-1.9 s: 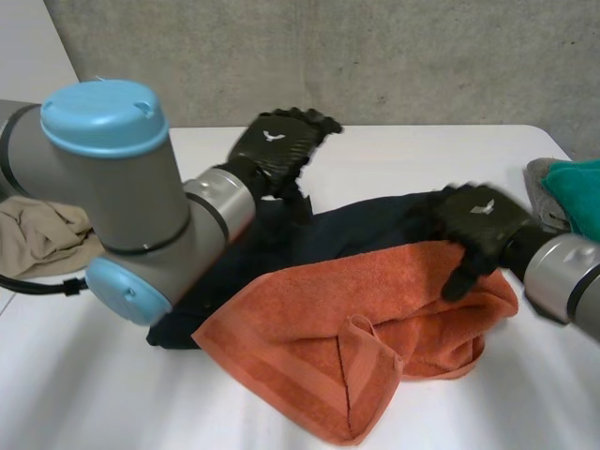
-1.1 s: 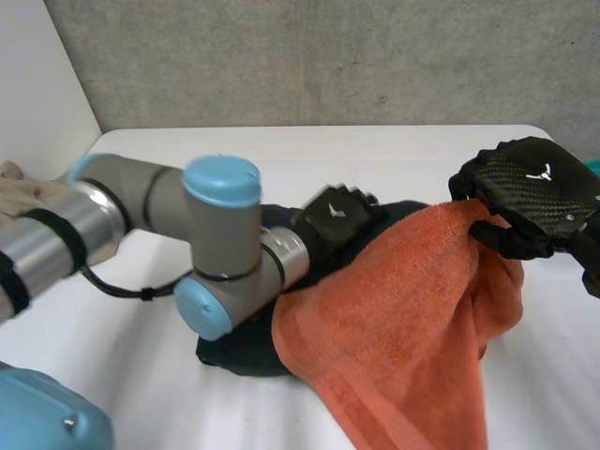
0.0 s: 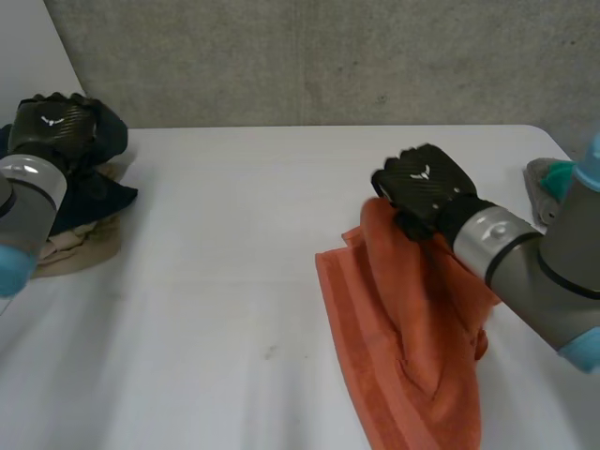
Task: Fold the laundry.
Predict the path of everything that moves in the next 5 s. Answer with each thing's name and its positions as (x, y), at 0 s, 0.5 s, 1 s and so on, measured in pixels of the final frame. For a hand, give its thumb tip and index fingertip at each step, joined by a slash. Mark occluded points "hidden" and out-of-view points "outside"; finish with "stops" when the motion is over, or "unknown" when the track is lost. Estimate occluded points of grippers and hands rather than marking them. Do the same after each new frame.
orange towel: (408, 323) (337, 305) (337, 305) (298, 142) (272, 116) (272, 255) (275, 254) (277, 250) (277, 250) (284, 243) (295, 230)
left robot hand: (96, 155)/(101, 120) (153, 240)/(162, 147) (194, 282)/(202, 236) (183, 170)/(190, 144) (152, 161)/(165, 120) (130, 288)/(153, 224) (137, 322)/(155, 270) (139, 308)/(151, 272) (135, 308)/(151, 271) (123, 290)/(139, 260) (105, 239)/(117, 230)
right robot hand: (397, 219)/(379, 192) (338, 296)/(280, 216) (395, 252)/(361, 212) (453, 125)/(438, 98) (468, 126)/(455, 98) (455, 250)/(436, 221) (461, 249)/(443, 219) (466, 246)/(450, 215) (467, 246)/(452, 215) (475, 238)/(459, 207) (487, 223)/(472, 192)

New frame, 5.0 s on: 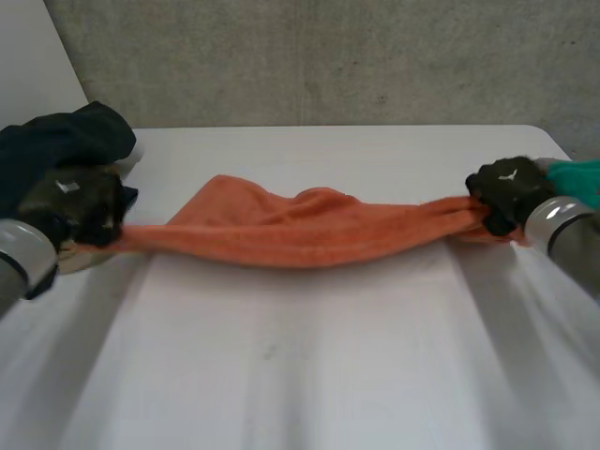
orange towel: (295, 230) (279, 158) (282, 153) (298, 193) (314, 233) (319, 192) (295, 231) (291, 82) (302, 188) (302, 186) (300, 131)
left robot hand: (105, 239)/(117, 230) (89, 108)/(102, 98) (97, 101)/(107, 89) (120, 175)/(125, 162) (143, 248)/(143, 235) (86, 169)/(95, 152) (111, 181)/(121, 170) (74, 63)/(87, 53) (118, 244)/(134, 228) (115, 181)/(129, 165) (104, 99)/(116, 84)
right robot hand: (487, 223)/(472, 192) (493, 105)/(482, 74) (486, 102)/(475, 68) (472, 175)/(457, 137) (457, 247)/(438, 206) (517, 140)/(506, 114) (515, 140)/(505, 116) (542, 39)/(534, 25) (513, 207)/(498, 186) (524, 160)/(510, 134) (534, 85)/(524, 57)

